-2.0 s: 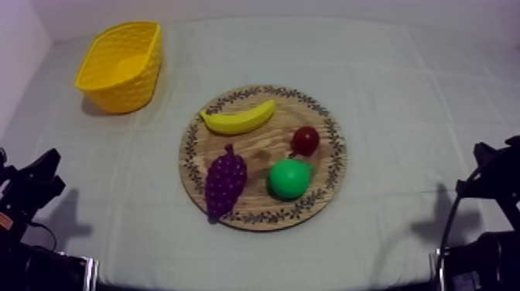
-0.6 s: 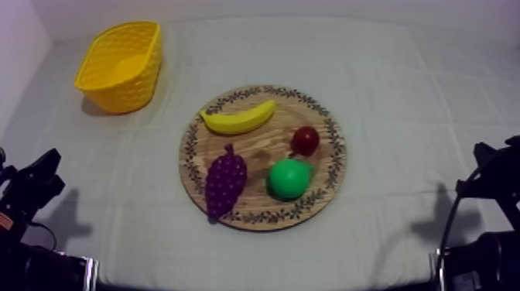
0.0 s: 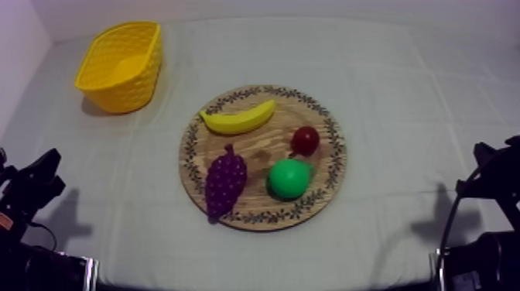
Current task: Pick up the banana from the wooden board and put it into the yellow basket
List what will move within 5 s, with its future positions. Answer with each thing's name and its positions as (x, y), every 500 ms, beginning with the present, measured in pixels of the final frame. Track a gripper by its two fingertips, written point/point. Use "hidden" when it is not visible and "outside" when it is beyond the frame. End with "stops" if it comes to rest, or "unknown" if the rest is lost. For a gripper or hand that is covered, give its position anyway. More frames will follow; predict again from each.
robot's left gripper: (58, 154)/(58, 154) (51, 143)/(51, 143) (46, 76)/(46, 76) (107, 11)/(107, 11) (183, 48)/(183, 48) (189, 103)/(189, 104) (181, 88)/(201, 119) (192, 95)/(209, 124) (208, 106)/(223, 132) (223, 103)/(235, 128) (230, 109)/(241, 132)

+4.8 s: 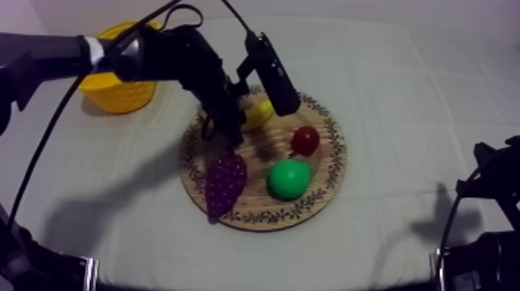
yellow toy banana: (239, 120) (241, 115) (236, 107) (192, 88) (149, 68) (115, 55) (117, 64) (119, 70) hidden hidden hidden
robot's left gripper: (228, 106)/(240, 130) (231, 113)/(241, 134) (233, 110)/(242, 125) (185, 26)/(198, 40) (115, 27)/(129, 35) (116, 50)/(129, 56) (119, 60)/(132, 65) (118, 60)/(135, 68) (125, 54)/(128, 56) (101, 68)/(101, 69) (69, 128)/(69, 128)

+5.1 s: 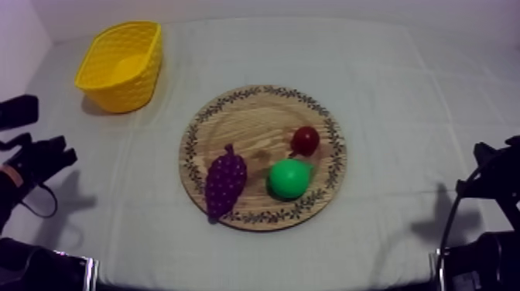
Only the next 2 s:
robot's left gripper: (66, 140)/(66, 140) (54, 160)/(54, 160) (54, 156)/(54, 156) stops

